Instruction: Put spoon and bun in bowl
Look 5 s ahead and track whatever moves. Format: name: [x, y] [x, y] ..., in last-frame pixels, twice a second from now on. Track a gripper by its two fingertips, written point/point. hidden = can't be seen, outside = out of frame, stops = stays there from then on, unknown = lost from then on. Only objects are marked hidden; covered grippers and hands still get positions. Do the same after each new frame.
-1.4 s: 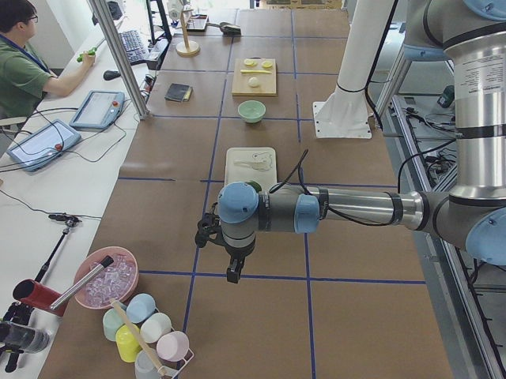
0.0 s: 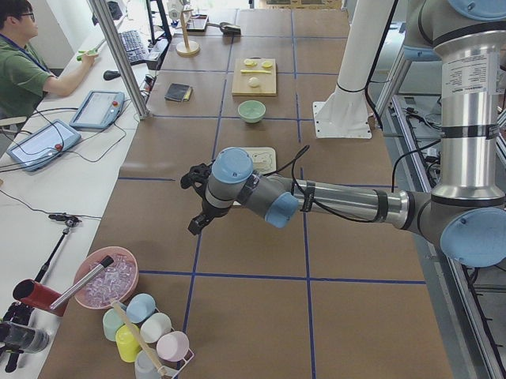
white spoon: [253, 164] hidden hidden hidden hidden [253, 164] [253, 164] [253, 164] [253, 163] [249, 147] [244, 127]
robot's left gripper: [195, 229]/[217, 212] [185, 196]/[207, 181] [200, 175]/[217, 158] [217, 175]/[228, 158] [234, 168]/[240, 152] [241, 168]/[245, 154] [243, 169]/[247, 156] [244, 169]/[246, 160] [244, 166]/[245, 163] [243, 156]/[243, 153] [237, 131]/[236, 129]

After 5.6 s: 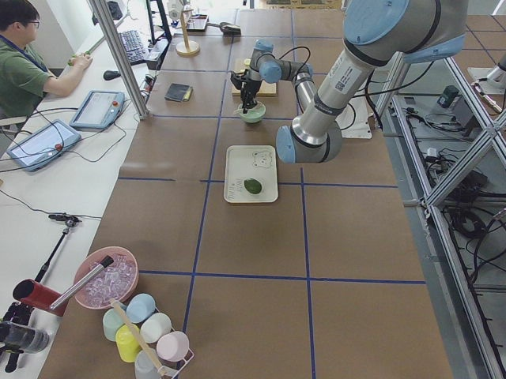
robot's left gripper: [244, 115]/[243, 113] [246, 118]/[243, 108] [235, 113]/[241, 101] [198, 135]/[212, 124] [192, 208]/[207, 189] [218, 270]/[227, 243] [235, 283]/[240, 253] [234, 281]/[240, 251] [234, 279]/[239, 250] stops
robot's right gripper: [245, 10]/[243, 4] [244, 10]/[242, 4] [241, 10]/[239, 6] [238, 17]/[235, 13] [239, 30]/[234, 25] [245, 47]/[241, 41] [255, 71]/[251, 63] [260, 84]/[256, 75] [258, 88]/[255, 80] [255, 87]/[254, 85] [252, 92]/[252, 90]

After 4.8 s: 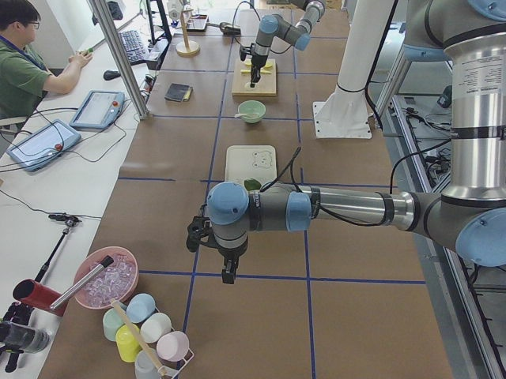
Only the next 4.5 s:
white round bun: [254, 81] [253, 97] [254, 104] [254, 109] stops
robot's right gripper: [253, 90]/[252, 88] [254, 99]/[254, 97] [256, 105]/[256, 94] [248, 91]/[246, 81] [235, 64]/[230, 54] [239, 28]/[232, 20] [258, 11]/[254, 4] [262, 10]/[260, 4] stops

